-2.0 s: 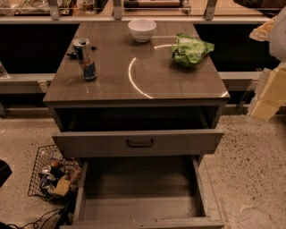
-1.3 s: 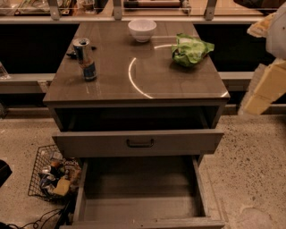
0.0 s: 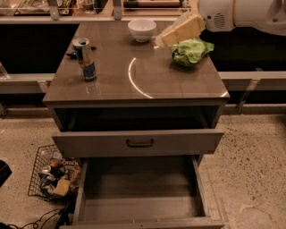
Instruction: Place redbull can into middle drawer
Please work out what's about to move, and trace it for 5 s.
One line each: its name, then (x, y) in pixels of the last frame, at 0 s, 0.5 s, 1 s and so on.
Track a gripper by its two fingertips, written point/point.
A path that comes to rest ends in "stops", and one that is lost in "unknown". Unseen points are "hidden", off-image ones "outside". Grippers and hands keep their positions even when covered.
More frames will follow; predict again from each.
blue and silver Red Bull can: (85, 59) (85, 59) (85, 59) (85, 59) (85, 59) (85, 59) (85, 59) (85, 59) (84, 59) (82, 59) (79, 51)
gripper with yellow fingers: (157, 43)/(188, 0) (143, 52)/(172, 1) (119, 66)/(146, 21) (107, 72)/(131, 32) (94, 78)/(116, 44) (85, 78)/(105, 45) (78, 76)/(96, 44) (71, 70)/(85, 48) (71, 65)/(80, 51) (70, 64)/(77, 52) (66, 56)/(74, 43)

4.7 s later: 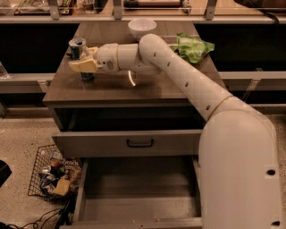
blue and silver Red Bull can: (82, 59) (78, 47) (71, 35) (69, 41) (80, 70) (103, 106) (136, 133) (152, 148) (158, 157) (156, 170) (152, 181)
gripper with yellow fingers: (70, 64)/(77, 52) (64, 52)/(73, 39) (57, 42)/(66, 27) (52, 50)/(63, 30) (63, 81)/(73, 59) (87, 118)/(95, 95) (122, 146)/(129, 124) (137, 160)/(145, 139) (143, 167)/(151, 148) (143, 181)/(149, 163) (141, 191)/(147, 174)

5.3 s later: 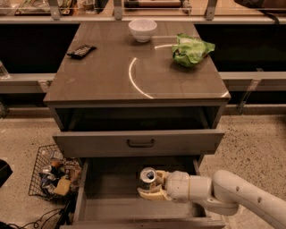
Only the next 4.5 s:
blue and silver Red Bull can: (148, 179) (140, 176) (132, 176) (127, 175) (124, 177) (121, 178) (118, 178) stops
gripper with yellow fingers: (138, 190)/(143, 173) (131, 186)/(135, 170) (123, 186)/(127, 170) (118, 185)/(123, 170) (114, 186)/(119, 172) (112, 187)/(117, 173) (109, 187)/(113, 174) (110, 189)/(114, 172) (111, 195)/(116, 169) (112, 201)/(119, 165)

